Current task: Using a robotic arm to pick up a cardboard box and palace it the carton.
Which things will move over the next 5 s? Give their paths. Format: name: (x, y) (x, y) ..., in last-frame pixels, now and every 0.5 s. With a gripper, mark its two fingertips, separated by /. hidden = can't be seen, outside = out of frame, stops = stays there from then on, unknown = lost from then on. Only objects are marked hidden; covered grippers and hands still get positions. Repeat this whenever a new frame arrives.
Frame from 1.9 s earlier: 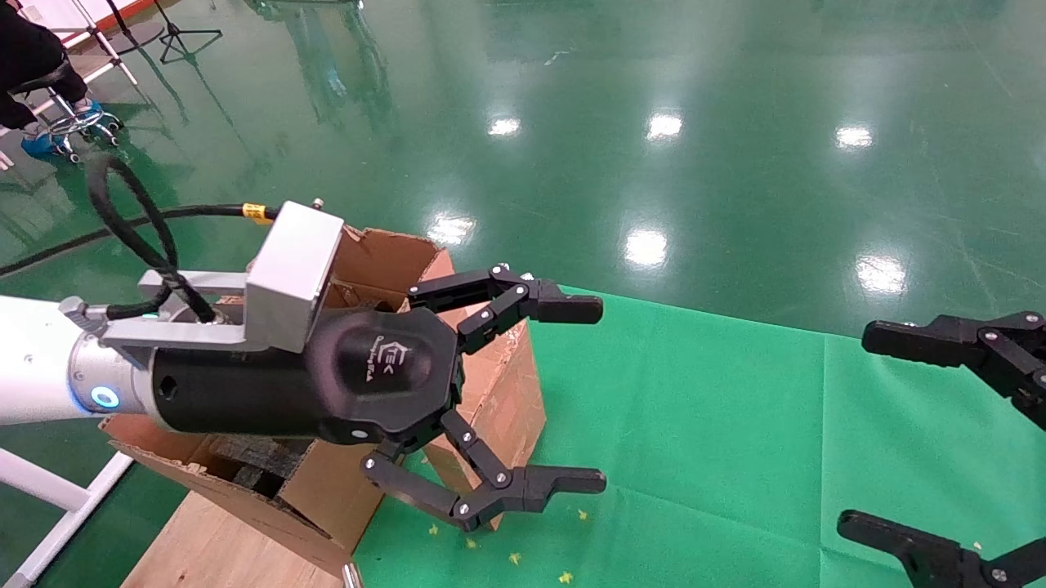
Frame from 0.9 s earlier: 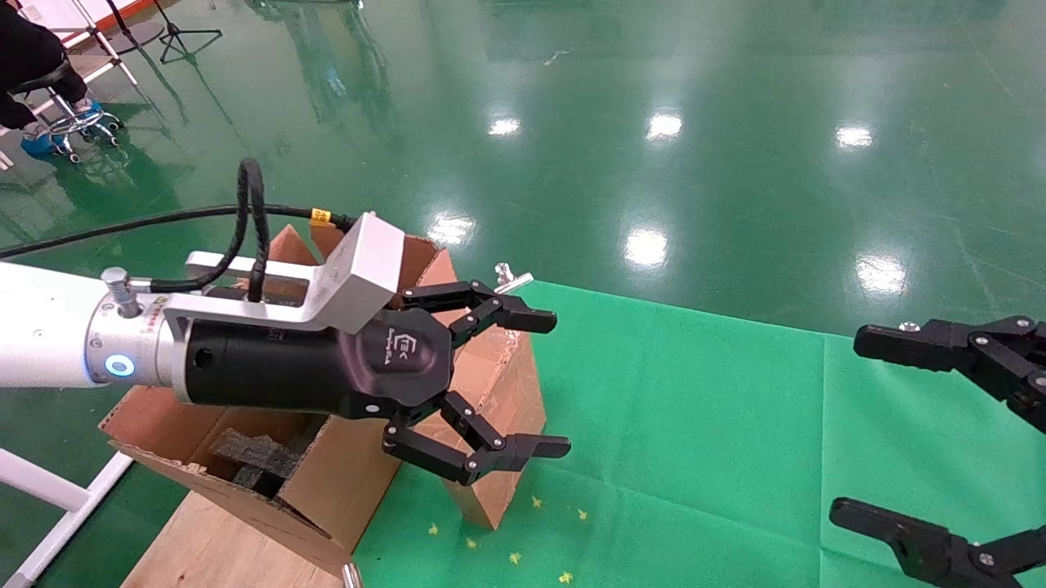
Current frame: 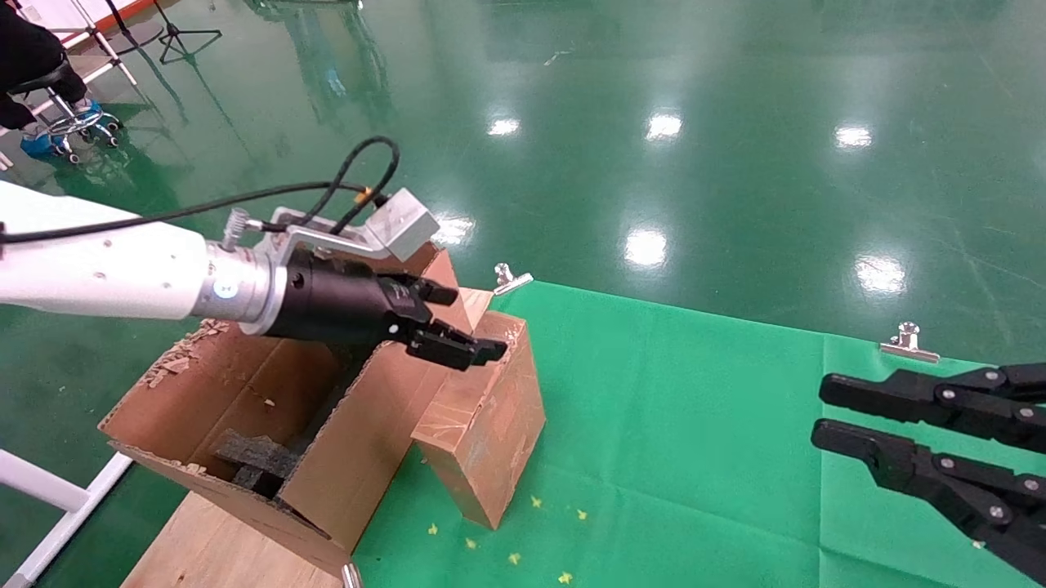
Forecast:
small brown cardboard box: (479, 418) (479, 418) (479, 418) (479, 417) (474, 386) (435, 277) (333, 304) (230, 332) (252, 371) (253, 374) (312, 413)
robot's left gripper: (506, 347)/(472, 299) (519, 375)/(483, 330) (524, 385)/(489, 339) (523, 383)/(492, 341) (519, 361)/(499, 335) (430, 158)/(415, 142) (288, 199)/(274, 187) (250, 281)/(237, 272) (259, 330)/(246, 322) (259, 341)/(246, 331) (267, 342)/(245, 326)
robot's right gripper: (993, 518)/(999, 459) (991, 493)/(992, 479) (991, 491)/(993, 480) (992, 511)/(997, 464) (1009, 563)/(1020, 431) outside outside stops

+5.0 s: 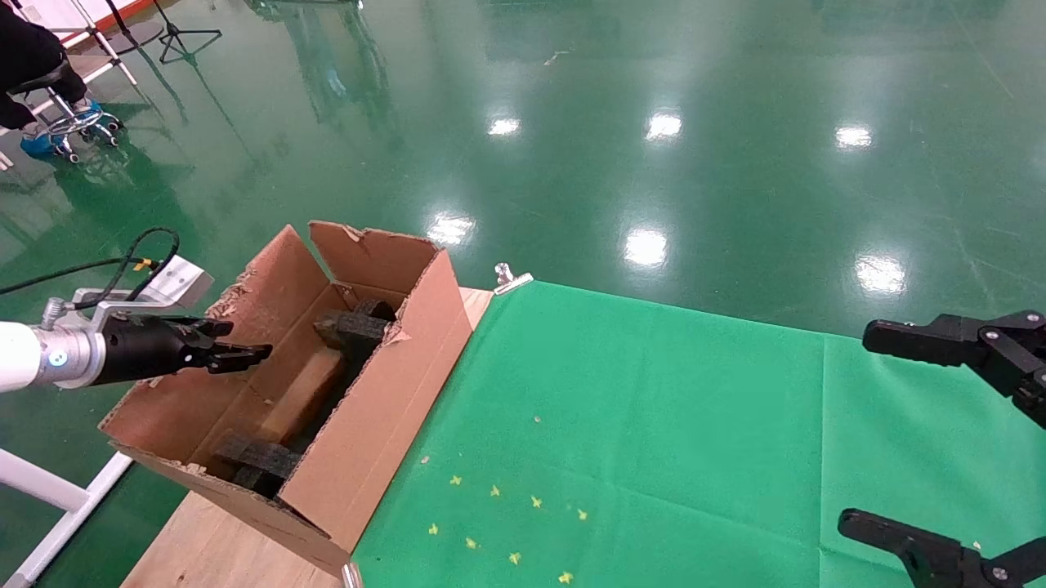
robot's left gripper: (267, 342)/(245, 326) (341, 313)/(311, 282) (373, 302)/(343, 259) (430, 304)/(403, 253) (491, 320)/(469, 255) (546, 365)/(532, 273) (583, 460)/(584, 317) (586, 483)/(591, 328) (585, 473)/(588, 323) stops

